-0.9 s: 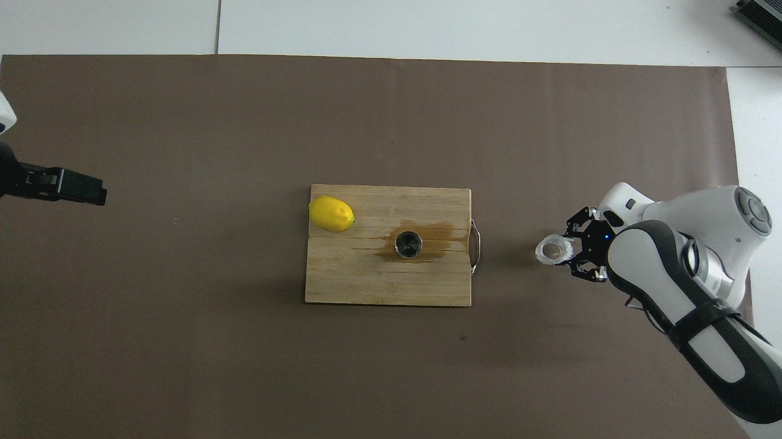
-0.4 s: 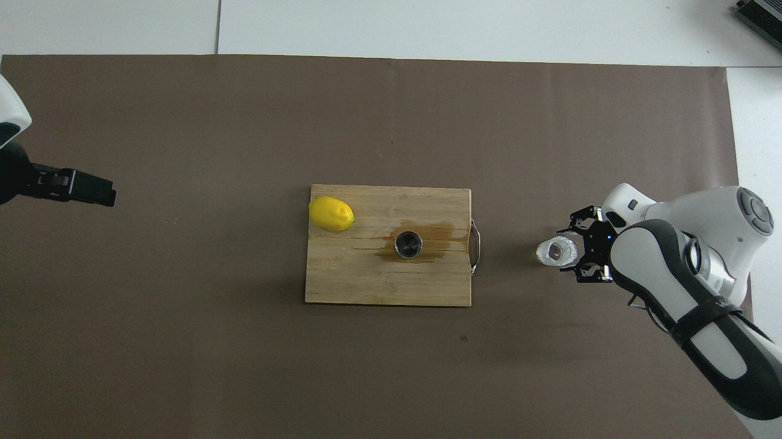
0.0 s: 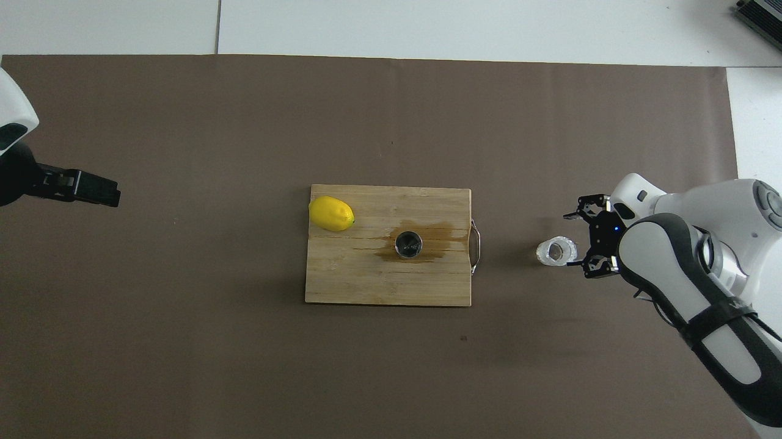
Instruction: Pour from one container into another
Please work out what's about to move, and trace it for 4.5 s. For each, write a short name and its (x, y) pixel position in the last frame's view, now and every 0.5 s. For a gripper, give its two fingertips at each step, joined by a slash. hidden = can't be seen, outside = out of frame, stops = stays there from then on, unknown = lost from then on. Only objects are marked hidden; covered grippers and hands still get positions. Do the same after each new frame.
robot's right gripper: (577, 209)/(579, 253) (624, 195)/(617, 243) (623, 199)/(596, 242) (643, 194)/(593, 216) (671, 196)/(610, 196) (683, 204)/(620, 194) (696, 210)/(632, 198) (699, 211)/(634, 199) (699, 219)/(634, 212) (699, 219)/(634, 213)

